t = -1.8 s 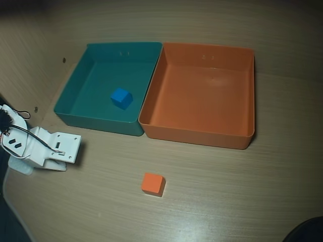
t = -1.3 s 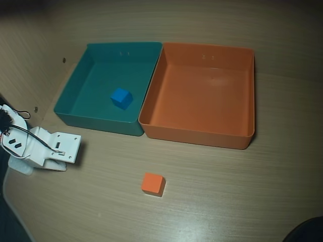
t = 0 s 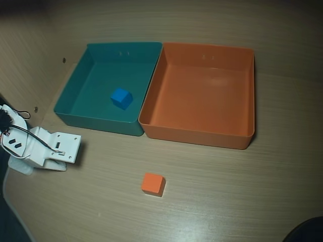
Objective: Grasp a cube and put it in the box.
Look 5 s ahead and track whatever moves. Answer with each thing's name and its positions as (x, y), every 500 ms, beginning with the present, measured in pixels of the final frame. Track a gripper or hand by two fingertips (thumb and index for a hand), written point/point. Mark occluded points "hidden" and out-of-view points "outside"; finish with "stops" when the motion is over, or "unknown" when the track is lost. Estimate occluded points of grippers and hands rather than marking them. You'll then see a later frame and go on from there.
gripper: (66, 172)/(66, 172) (66, 172)/(66, 172) (66, 172)/(66, 172) (66, 172)/(66, 172) (64, 169)/(64, 169) (59, 161)/(61, 155) (80, 164)/(94, 126) (123, 177)/(134, 134) (148, 200)/(158, 158) (148, 205)/(157, 167) (150, 200)/(158, 163)

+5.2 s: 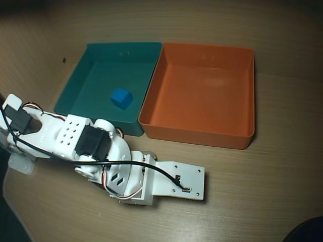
orange cube: hidden (154, 186) (156, 187) (179, 154) (173, 93) (168, 63) (172, 84) (172, 99) (173, 110) stops
gripper: (151, 199)/(158, 161) (152, 199)/(155, 183) (153, 200)/(156, 183) (180, 181)/(182, 162) (178, 86)/(175, 71) (175, 74)/(169, 63) (177, 97)/(171, 86) (178, 98)/(171, 86) (177, 97)/(164, 72) (178, 98)/(174, 91) (179, 99)/(179, 99)

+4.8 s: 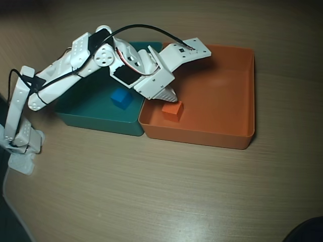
orange cube: (173, 110) (173, 110) (173, 110) (173, 110) (173, 110) (173, 110) (174, 110) (144, 153) (124, 181) stops
human hand: outside outside outside outside outside (153, 148)/(164, 138) (166, 131)/(179, 118) (145, 164)/(162, 147) outside outside outside
gripper: (178, 99)/(178, 99) (164, 106)/(164, 106) (83, 151)/(83, 151) (68, 167)/(69, 167) (73, 172)/(73, 172) (67, 171)/(67, 171) stops

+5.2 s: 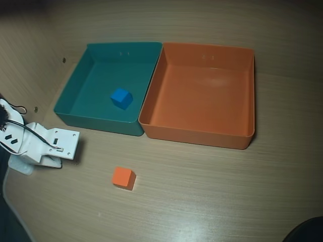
orange cube: (124, 178) (124, 178) (124, 178) hidden hidden hidden hidden hidden hidden (118, 146) (124, 125)
gripper: (62, 168)/(62, 168) (62, 162)/(74, 130) (86, 166)/(99, 128) (111, 177)/(121, 138) (118, 195)/(130, 156) (118, 197)/(128, 161) (129, 197)/(138, 160) (130, 199)/(136, 175) (131, 198)/(135, 183) (130, 188)/(135, 170) (136, 138)/(138, 121)

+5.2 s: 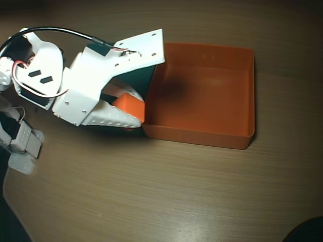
orange cube: (128, 111) (167, 99) (178, 95) (182, 95) (184, 97) (185, 98) stops
gripper: (144, 126)/(146, 108) (181, 109)/(178, 94) (193, 98)/(188, 86) (196, 100)/(190, 89) (194, 99)/(180, 73) (194, 99)/(179, 72) (195, 99)/(195, 98) (195, 99)/(195, 99) (156, 98)/(156, 98) (96, 138)/(96, 138) (83, 168)/(83, 168)

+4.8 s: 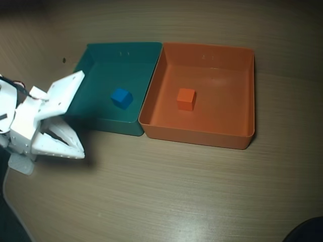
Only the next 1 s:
gripper: (86, 155)/(86, 155) (84, 176)/(84, 176) (75, 175)/(75, 175)

